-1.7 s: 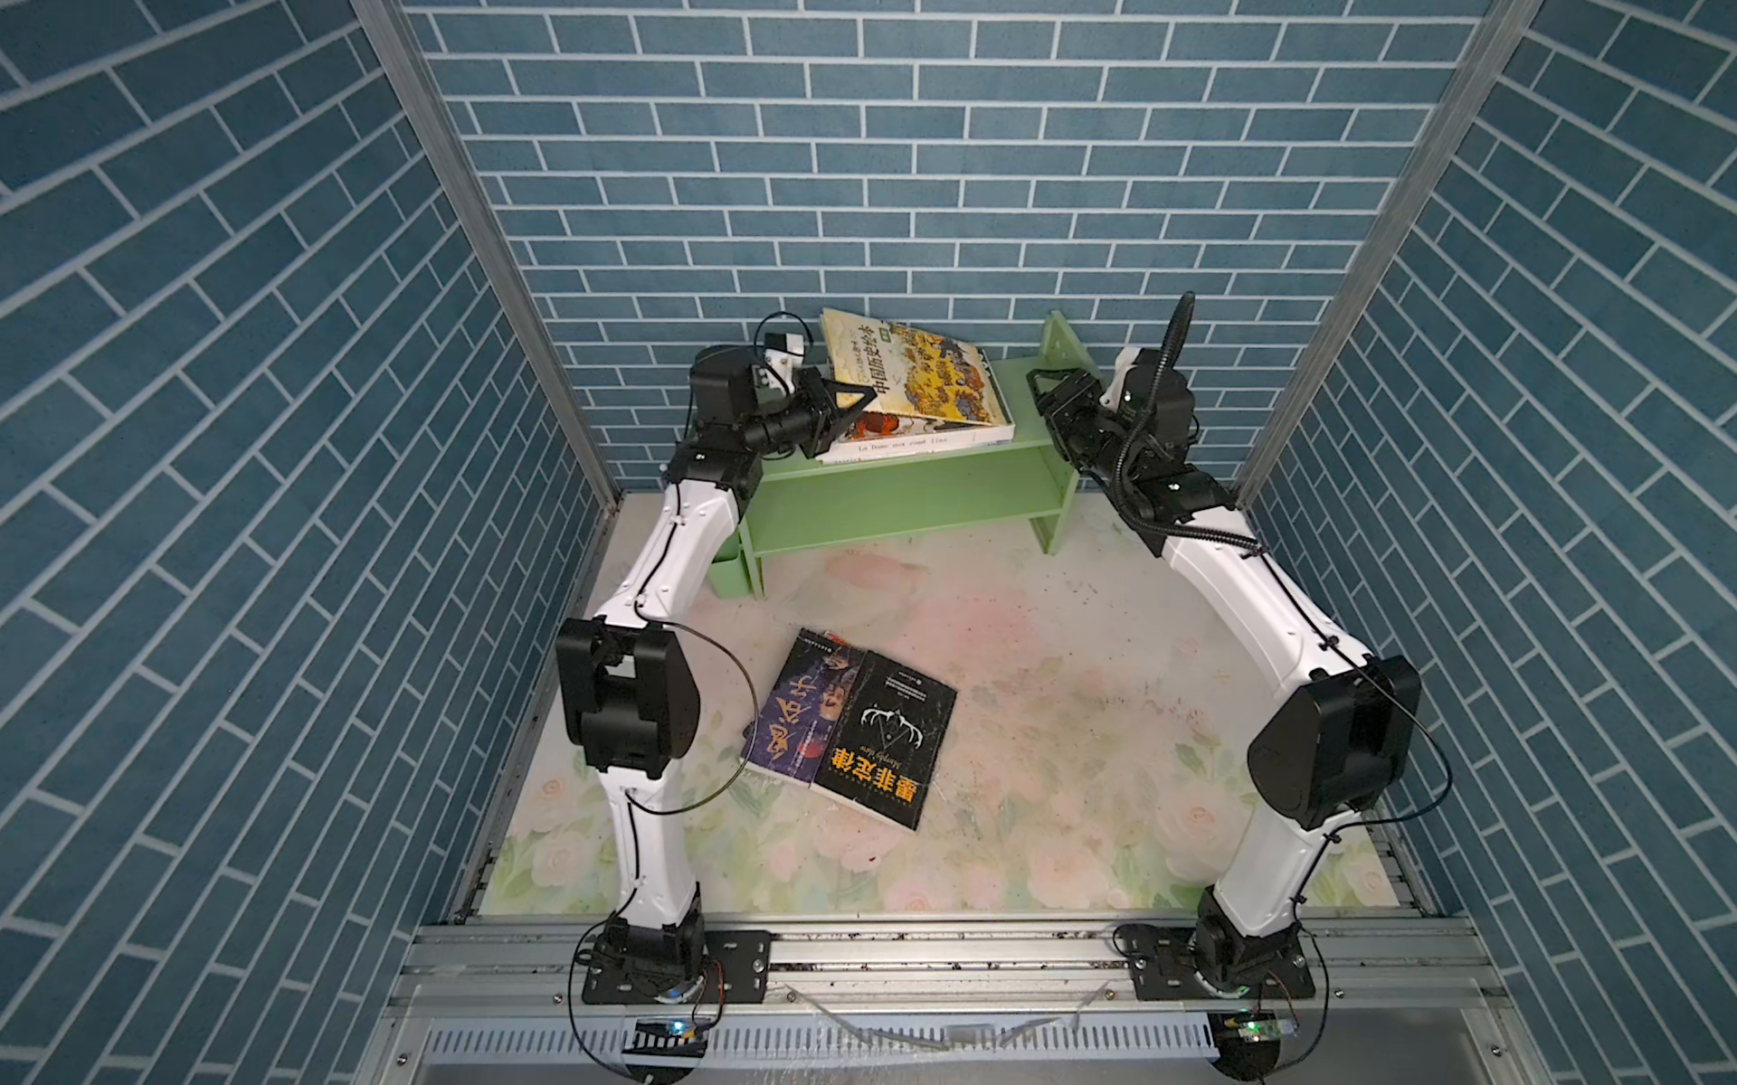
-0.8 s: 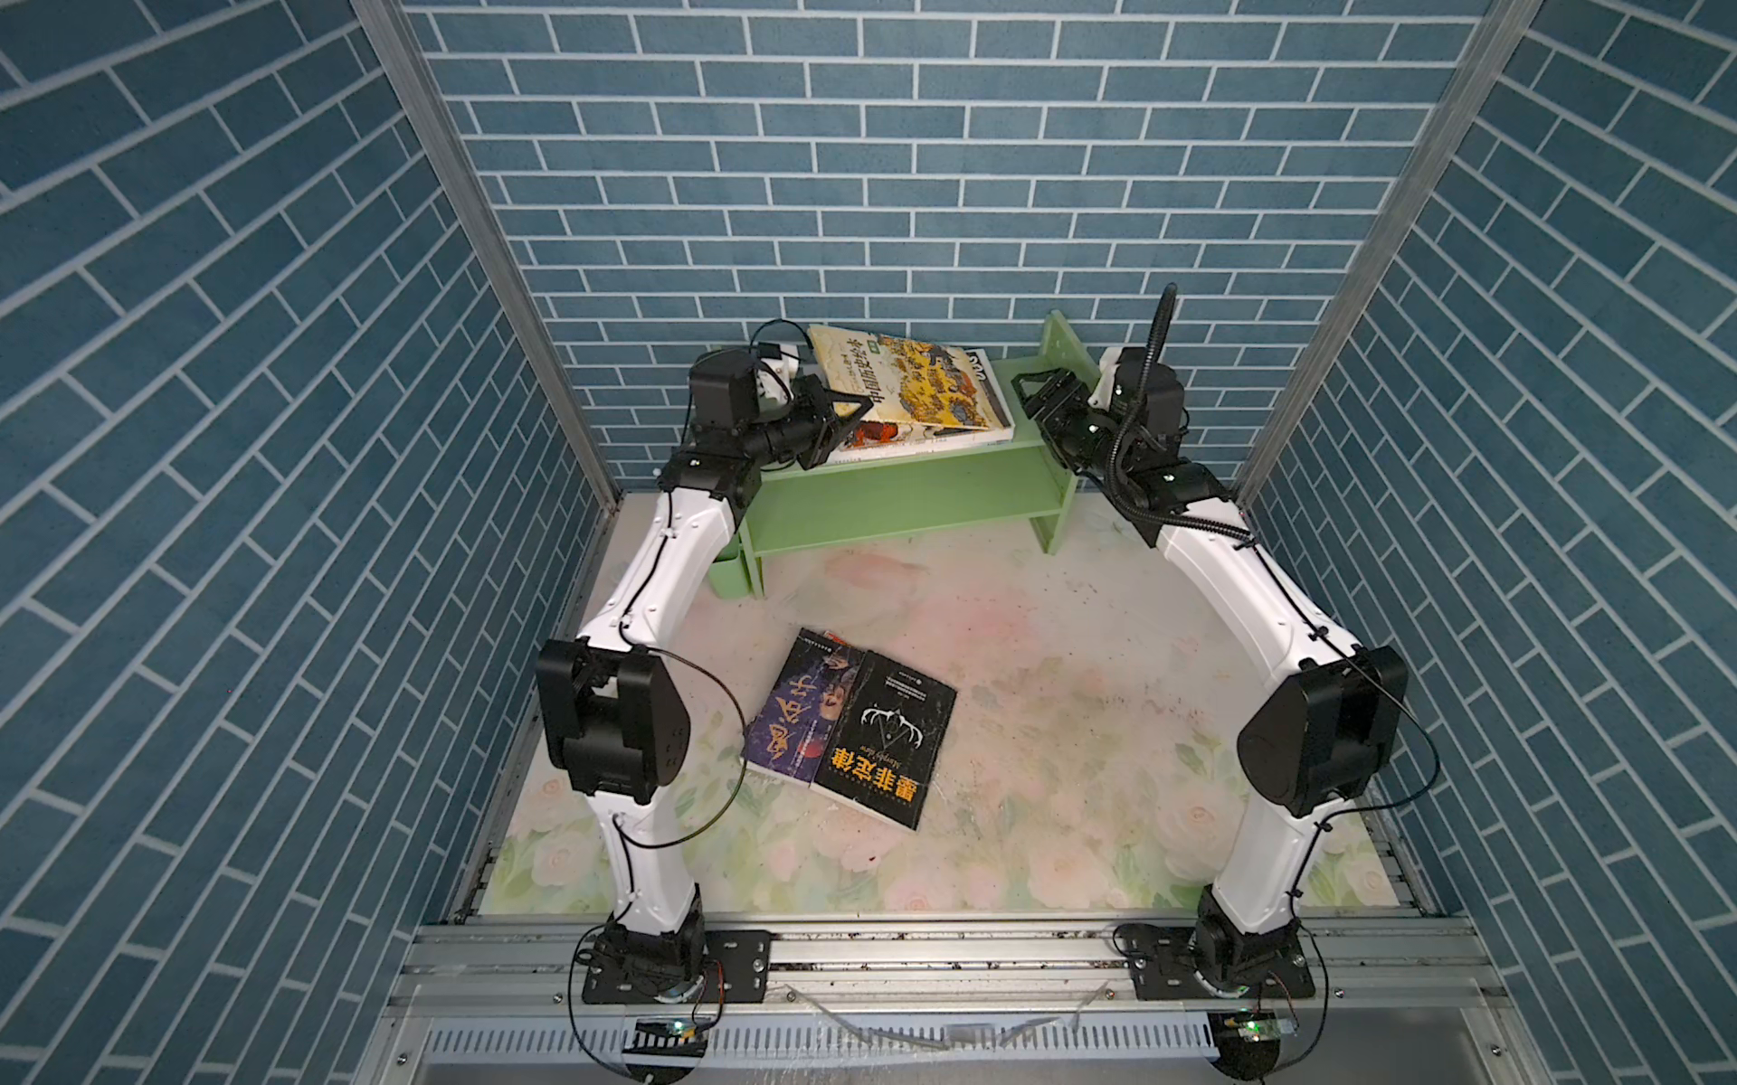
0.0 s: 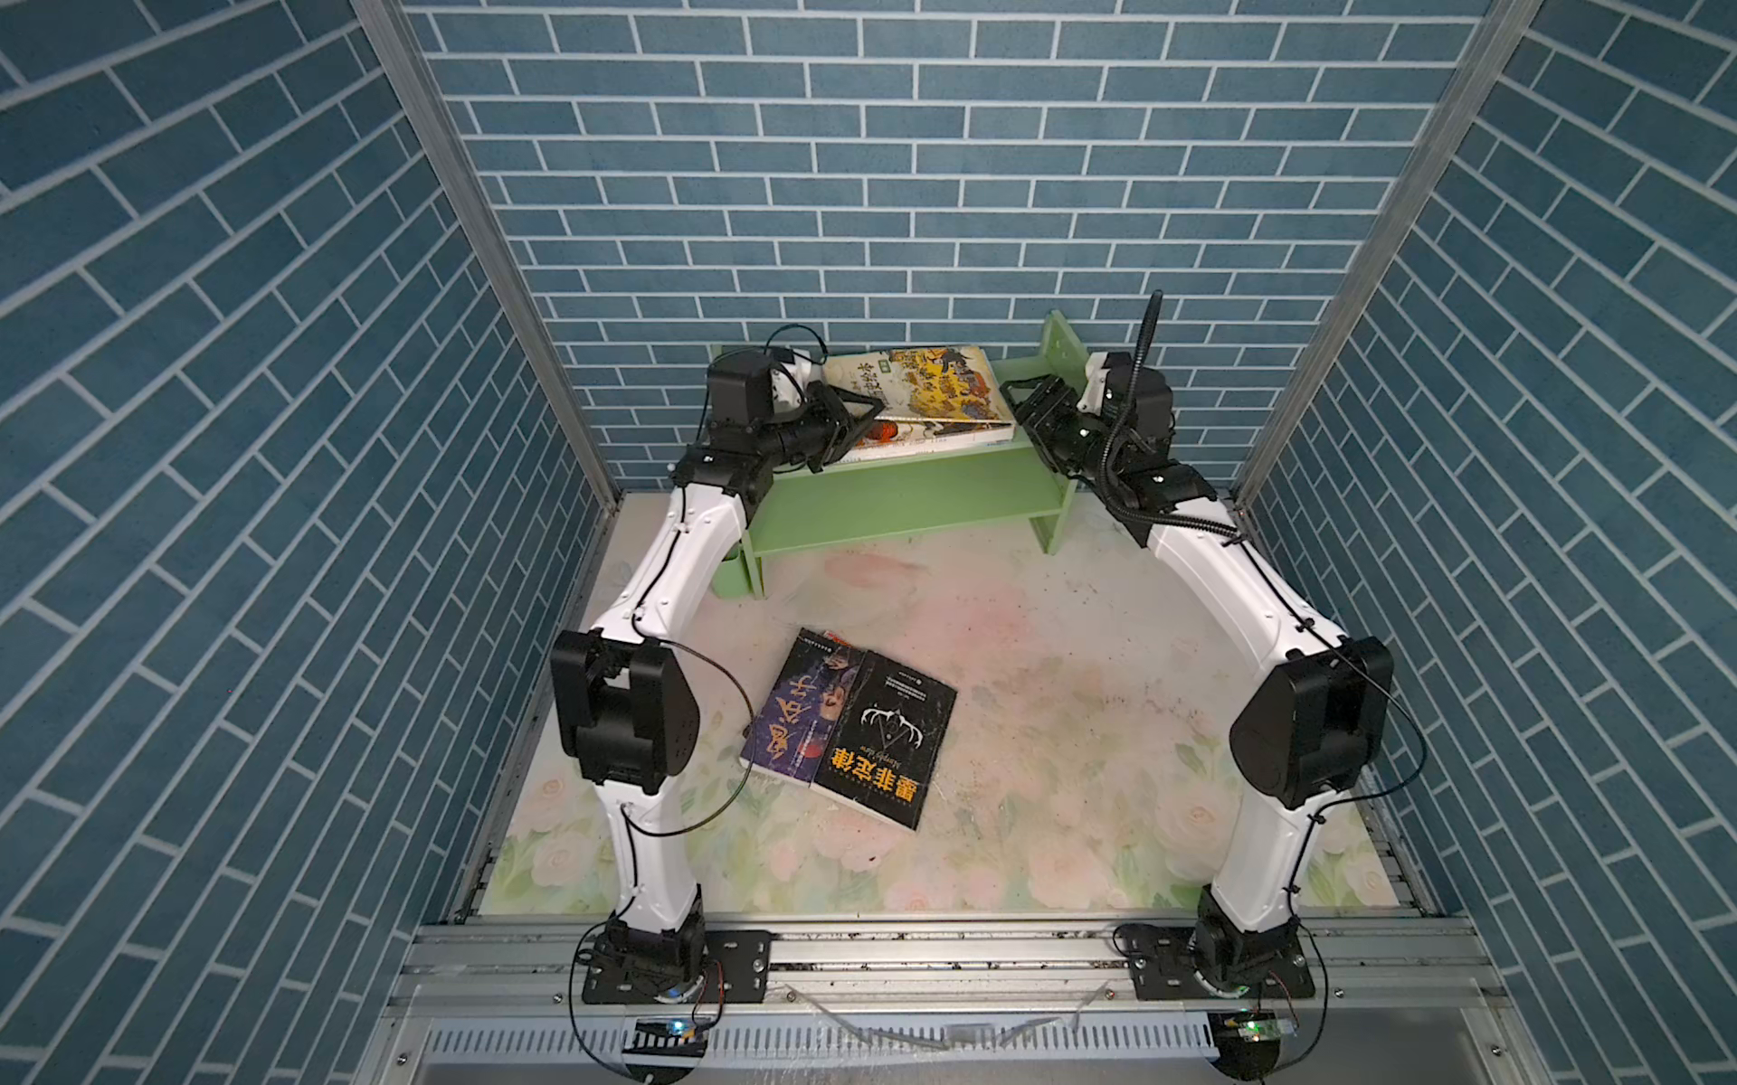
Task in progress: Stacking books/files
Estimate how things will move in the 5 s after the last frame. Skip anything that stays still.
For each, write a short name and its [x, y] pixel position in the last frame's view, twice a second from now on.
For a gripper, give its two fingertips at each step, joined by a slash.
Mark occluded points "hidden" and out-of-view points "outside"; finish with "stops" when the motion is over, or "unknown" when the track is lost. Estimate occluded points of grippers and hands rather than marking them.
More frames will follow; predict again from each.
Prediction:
robot's left gripper: [876, 416]/[883, 403] [860, 419]/[884, 385] [828, 417]/[871, 380] [827, 457]/[874, 430] [879, 463]/[922, 434] [895, 461]/[943, 428] [905, 464]/[955, 433] [905, 462]/[957, 430] [920, 454]/[970, 420] [942, 450]/[989, 416] [958, 442]/[1004, 405]
robot's right gripper: [1002, 386]/[1023, 419] [1000, 386]/[1021, 419] [1000, 386]/[1020, 419] [1000, 386]/[1020, 419] [1001, 389]/[1022, 421] [1010, 385]/[1032, 420] [1025, 392]/[1047, 427] [1034, 394]/[1056, 430] [1034, 408]/[1056, 443] [1046, 407]/[1068, 442] [1050, 417]/[1072, 453]

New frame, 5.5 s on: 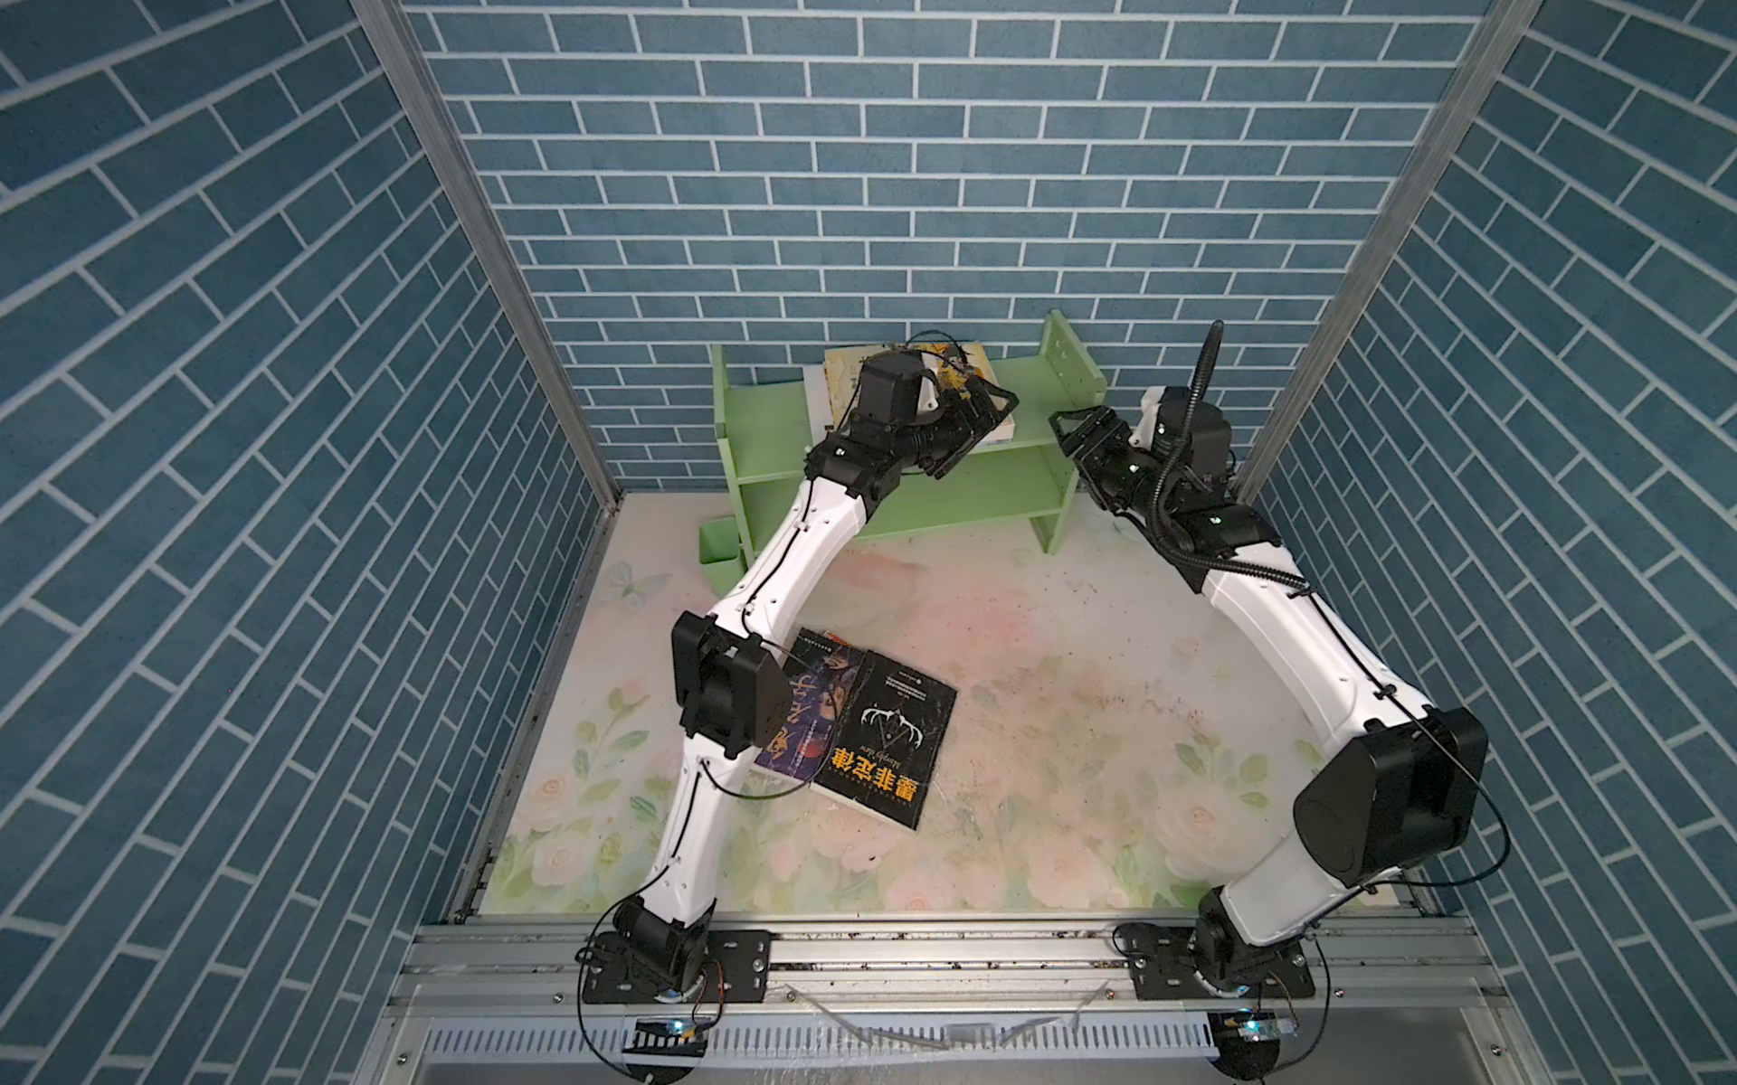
robot's left gripper: [975, 439]/[1016, 399] [978, 436]/[1017, 395] [980, 437]/[1019, 395] [896, 483]/[948, 450] [806, 695]/[862, 652] [821, 809]/[876, 759] [844, 824]/[891, 771] [856, 816]/[899, 764] [861, 807]/[907, 764] [885, 756]/[929, 727] [889, 743]/[935, 718]
robot's right gripper: [1056, 417]/[1078, 453] [1058, 417]/[1080, 453] [1060, 427]/[1083, 463] [1054, 445]/[1077, 480] [980, 521]/[1013, 556] [925, 594]/[960, 624] [906, 637]/[942, 664] [900, 661]/[938, 687] stops

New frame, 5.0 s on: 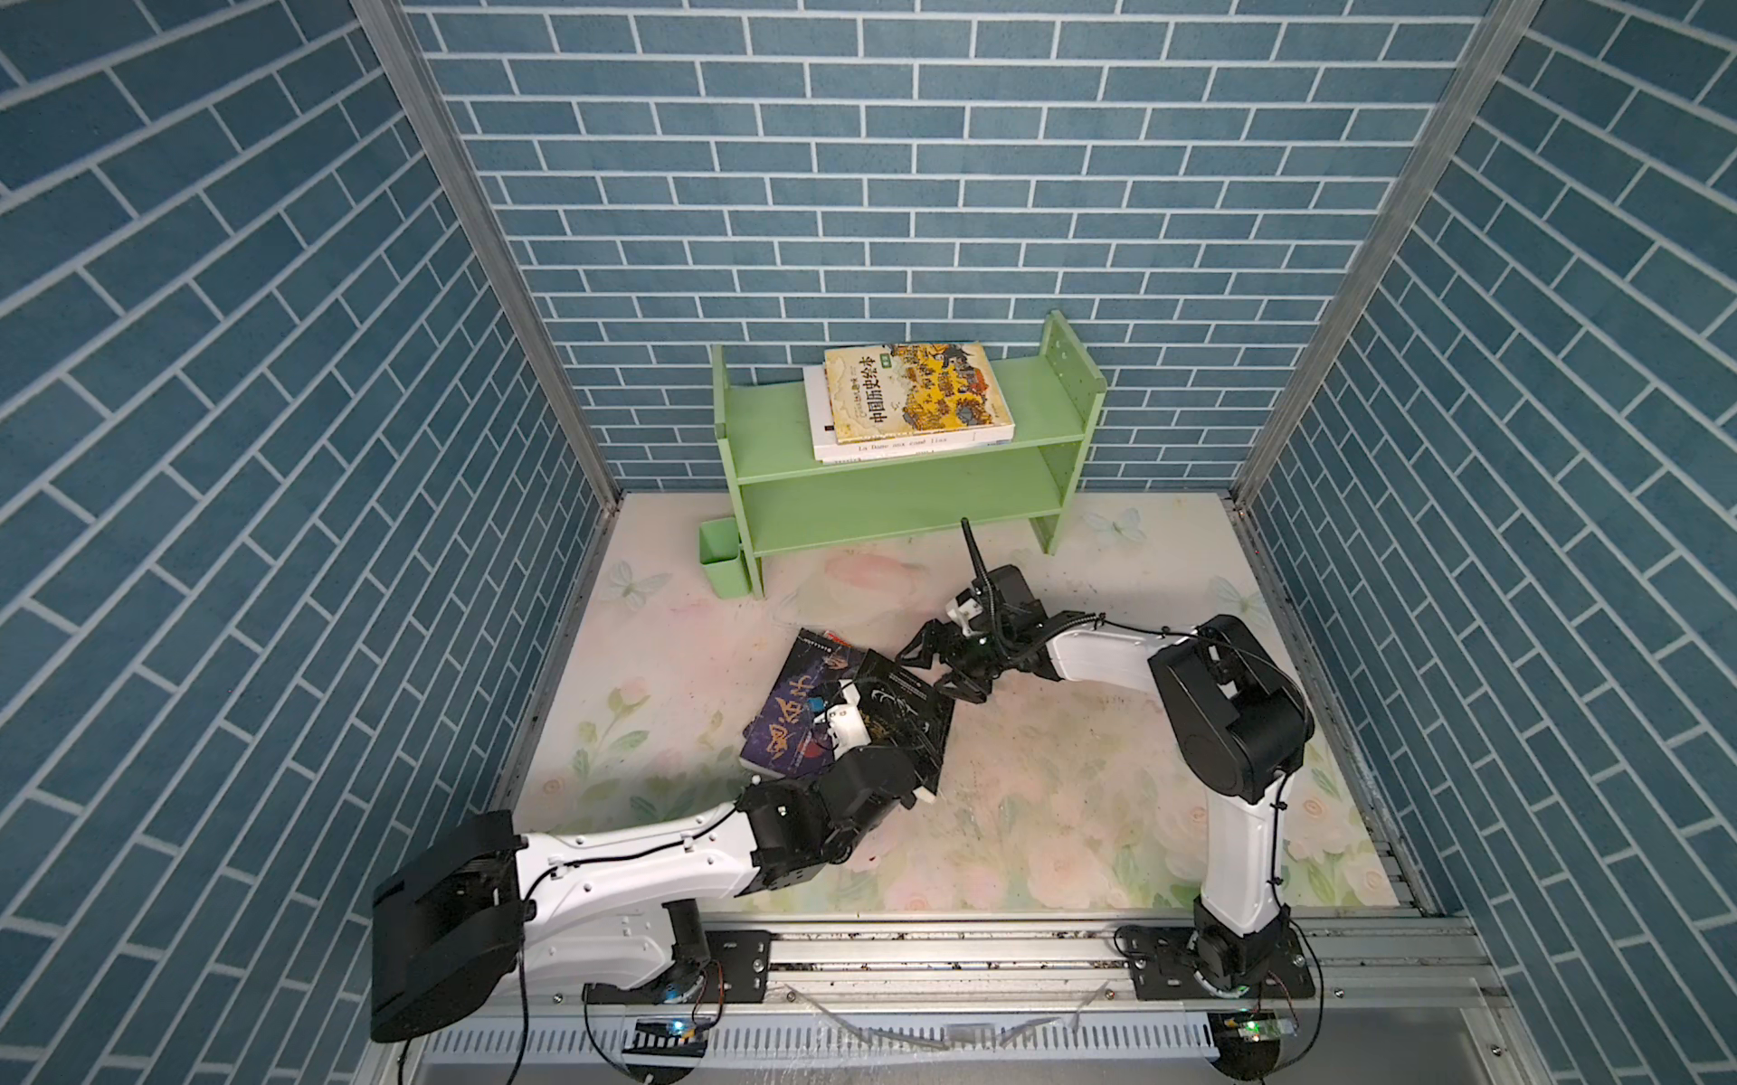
black book with orange title: [885, 724] [896, 701] [891, 709] [885, 731] [885, 730] [907, 683] [917, 572] [940, 441] [964, 394] stops
robot's left gripper: [888, 745]/[934, 720] [905, 719]/[952, 693] [901, 732]/[951, 692] [877, 761]/[913, 724] [881, 752]/[894, 739] [885, 719]/[894, 713] [897, 596]/[906, 592] [915, 427]/[920, 421] [935, 402]/[938, 395] stops
robot's right gripper: [896, 662]/[931, 688] [894, 663]/[929, 690] [893, 666]/[928, 693] [893, 666]/[927, 693] [893, 665]/[928, 693] [918, 601]/[944, 633] [1041, 436]/[1056, 465] [1053, 433]/[1067, 457] [1045, 430]/[1059, 457] [1057, 382]/[1063, 407] [1052, 378]/[1054, 396]

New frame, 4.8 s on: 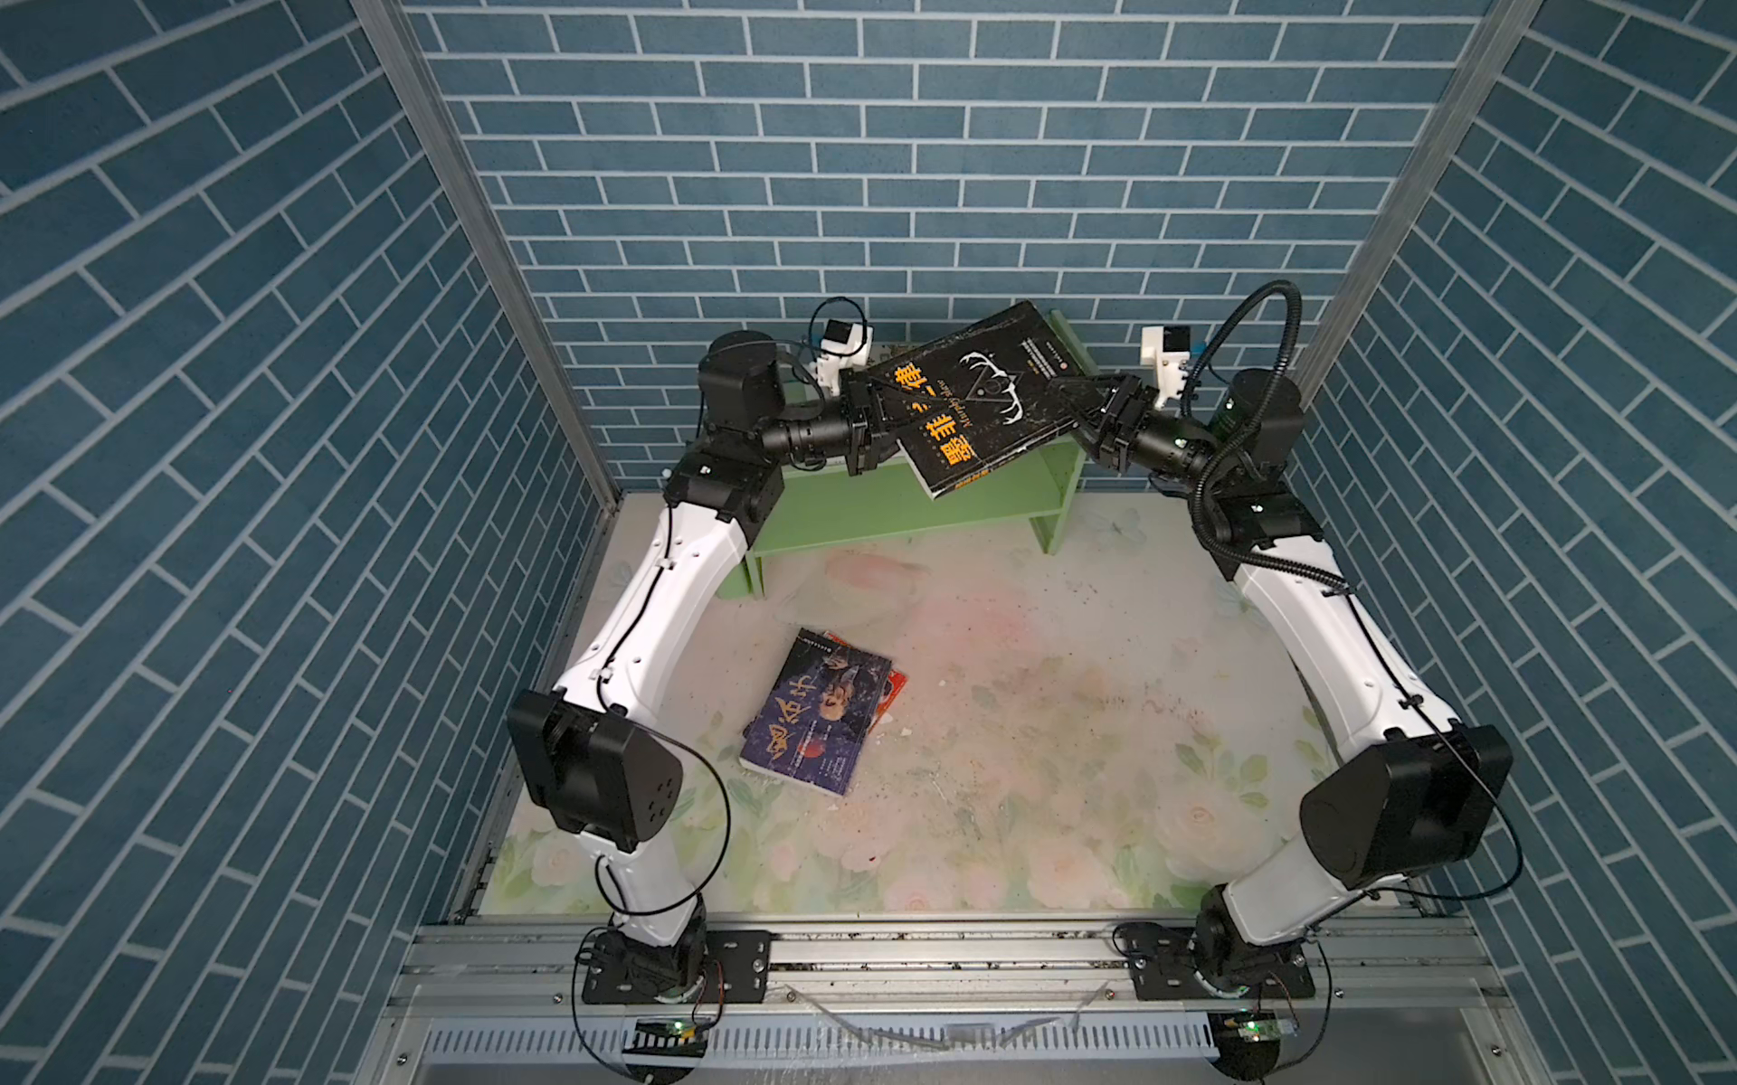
black book with orange title: [974, 396] [977, 393] [985, 382] [984, 366] [989, 351] [987, 335] [969, 325] [949, 338] [929, 351] stops
robot's left gripper: [941, 413]/[942, 405] [940, 414]/[942, 404] [940, 398]/[945, 357] [907, 429]/[923, 381] [909, 437]/[926, 389] [931, 414]/[944, 377] [946, 385]/[950, 377] [934, 377]/[939, 370] [908, 389]/[913, 383] stops
robot's right gripper: [1051, 383]/[1055, 407] [1054, 371]/[1054, 377] [1057, 366]/[1057, 372] [1065, 351]/[1065, 357] [1061, 342]/[1061, 348] [1060, 328]/[1059, 334] [1045, 326]/[1044, 332] [1034, 327]/[1034, 341] [1022, 350]/[1033, 381] [1038, 365]/[1055, 395] [1038, 376]/[1057, 407]

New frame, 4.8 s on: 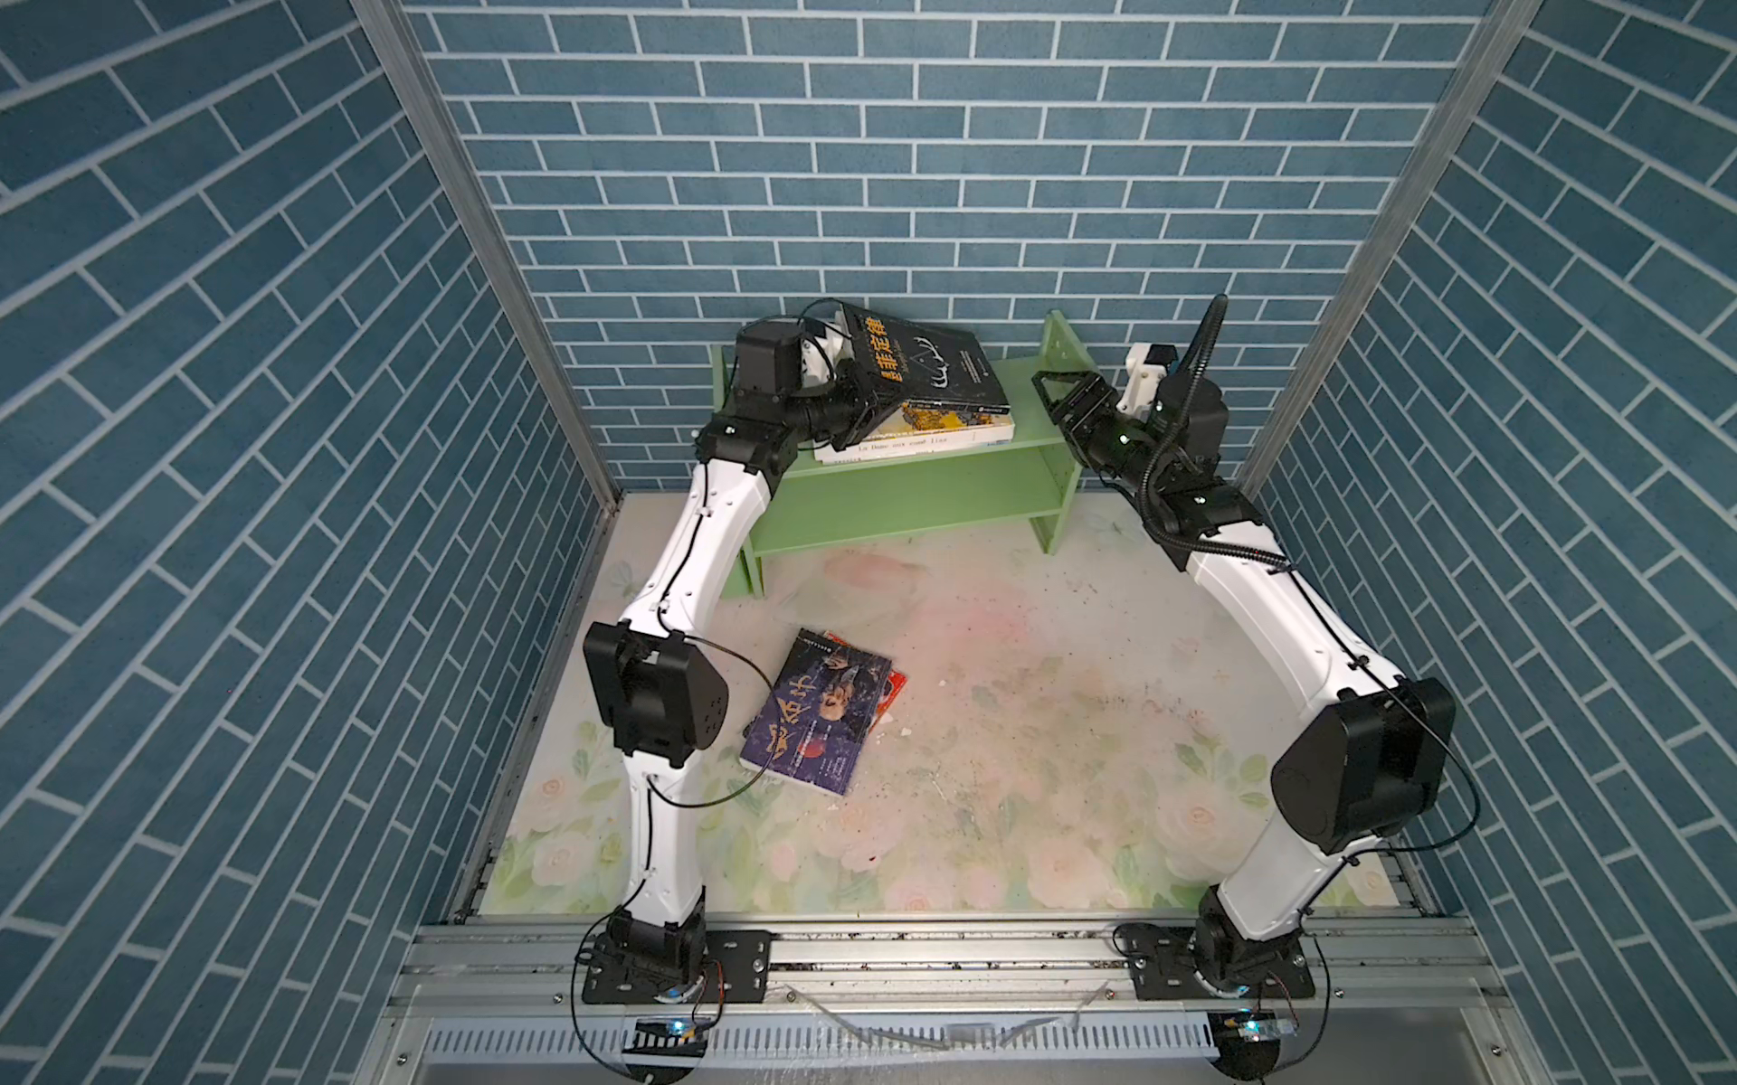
robot's left gripper: [904, 394]/[908, 388] [903, 396]/[907, 390] [901, 401]/[905, 394] [902, 403]/[906, 396] [902, 408]/[906, 401] [893, 413]/[904, 396] [879, 425]/[904, 393] [857, 432]/[895, 398] [817, 433]/[869, 405] [905, 456]/[964, 433] [939, 458]/[992, 432]

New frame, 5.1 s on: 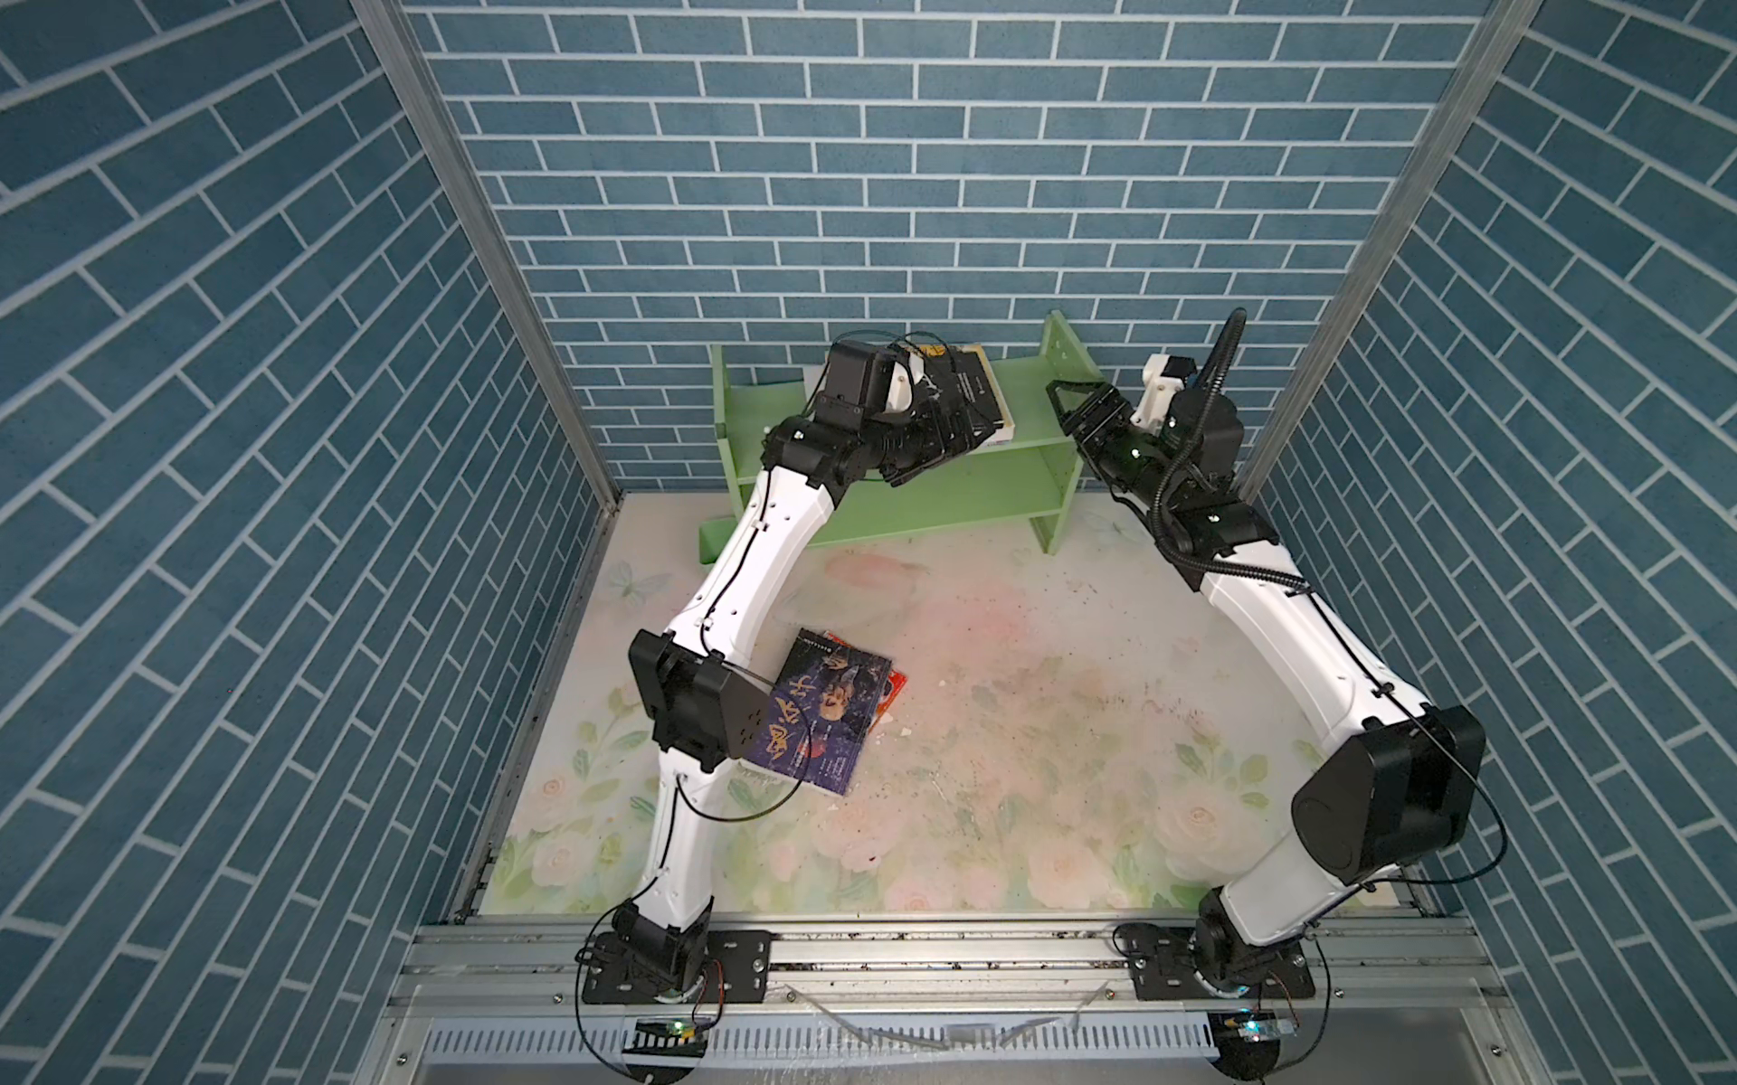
purple book: [817, 711] [817, 711] [817, 711] [817, 711] [817, 711] [817, 711] [817, 710] [820, 706] [817, 688] [818, 678] [820, 665]
robot's left gripper: [940, 454]/[993, 428] [945, 440]/[995, 410] [941, 428]/[986, 396] [882, 482]/[935, 454] [757, 670]/[810, 623] [744, 804]/[785, 740] [783, 787]/[810, 724] [789, 767]/[815, 712] [787, 714]/[816, 664] [793, 702]/[810, 673] [801, 683]/[806, 676]
robot's right gripper: [1052, 385]/[1071, 416] [1055, 389]/[1075, 420] [1059, 396]/[1079, 427] [1050, 411]/[1074, 440] [948, 523]/[978, 540] [871, 595]/[902, 606] [847, 634]/[878, 643] stops

